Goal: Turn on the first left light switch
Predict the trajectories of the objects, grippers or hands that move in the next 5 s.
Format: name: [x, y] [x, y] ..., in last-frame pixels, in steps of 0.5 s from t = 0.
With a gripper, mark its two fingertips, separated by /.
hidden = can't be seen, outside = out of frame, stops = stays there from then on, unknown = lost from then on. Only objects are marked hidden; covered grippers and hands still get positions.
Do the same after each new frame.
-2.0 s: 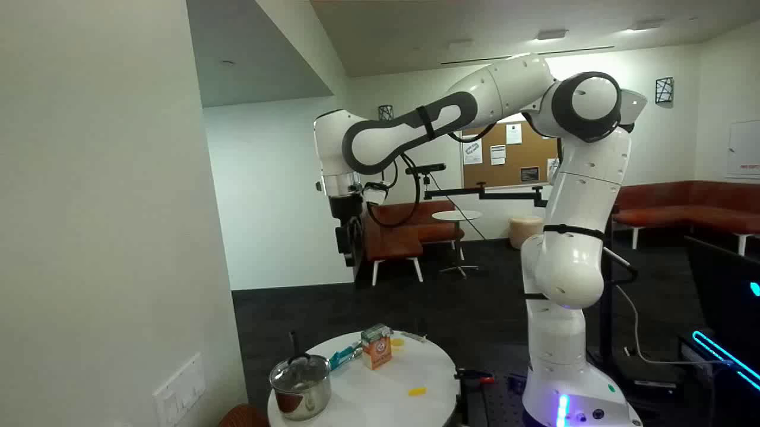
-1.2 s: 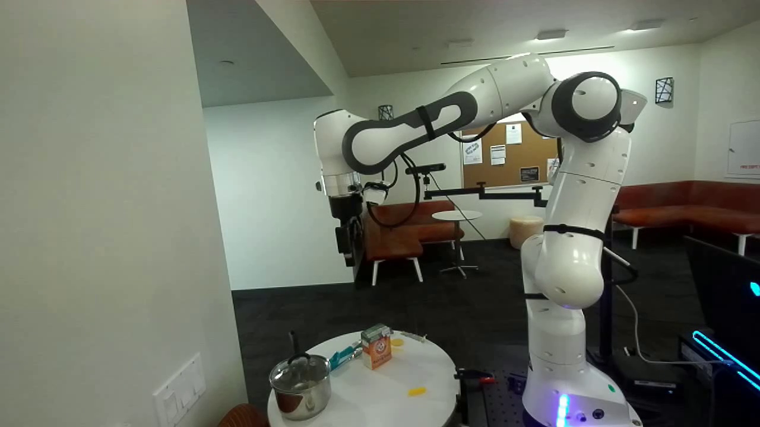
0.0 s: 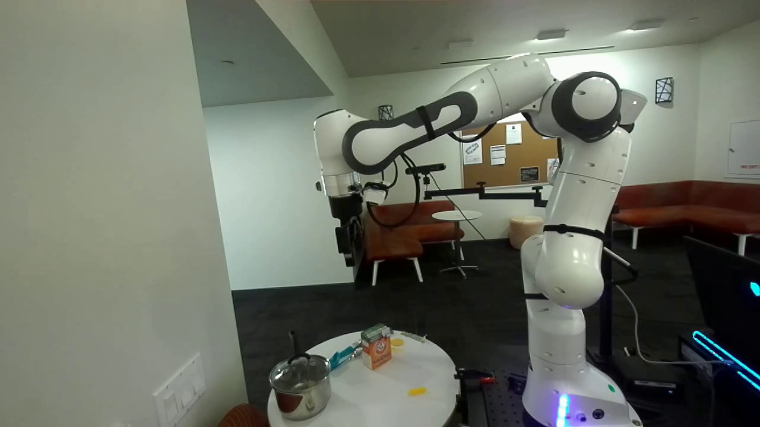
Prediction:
gripper: [357, 250]/[350, 265] [357, 250]/[350, 265] [357, 250]/[350, 265] [350, 252]/[342, 266] [323, 263]/[310, 277] [302, 275]/[285, 289] [304, 275]/[287, 292] [296, 277]/[275, 294] [292, 305]/[269, 327] [287, 316]/[265, 342] [287, 322]/[264, 349]

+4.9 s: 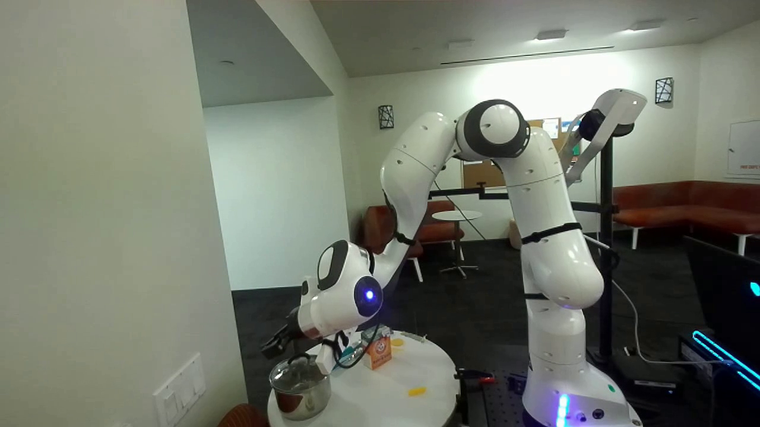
gripper: [287, 323]/[264, 349] [287, 324]/[264, 351] [270, 332]/[247, 362] [259, 361]/[235, 390] [234, 385]/[209, 417] [216, 395]/[202, 414] [202, 406]/[202, 407] [187, 411]/[187, 411] [198, 404]/[197, 404] stops

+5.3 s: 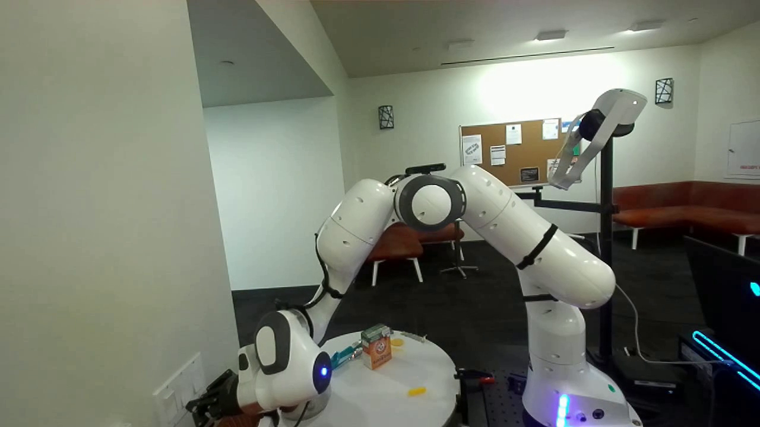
gripper: [190, 408]/[190, 409] [187, 403]/[187, 403] [178, 404]/[178, 404] [174, 400]/[174, 401] [170, 399]/[170, 400] [170, 399]/[170, 400] [171, 395]/[171, 395] [192, 375]/[192, 375] [220, 355]/[220, 356] [232, 328]/[232, 329] [263, 301]/[263, 301]

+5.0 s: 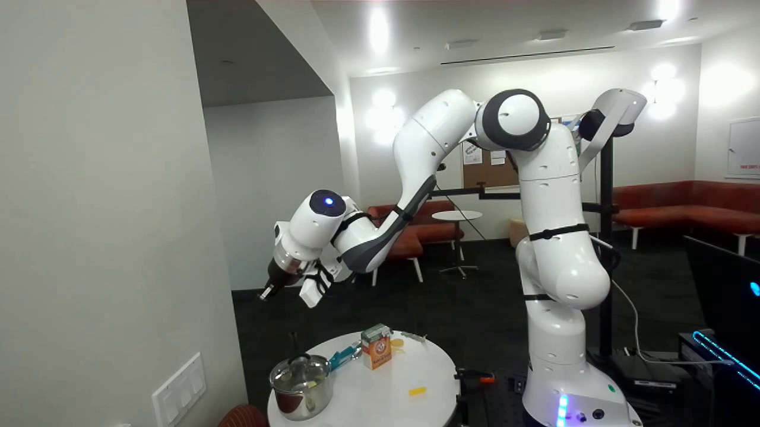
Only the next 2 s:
gripper: [263, 301]/[263, 301] [292, 285]/[292, 285] [306, 269]/[302, 274] [310, 265]/[298, 281] [310, 266]/[296, 287]

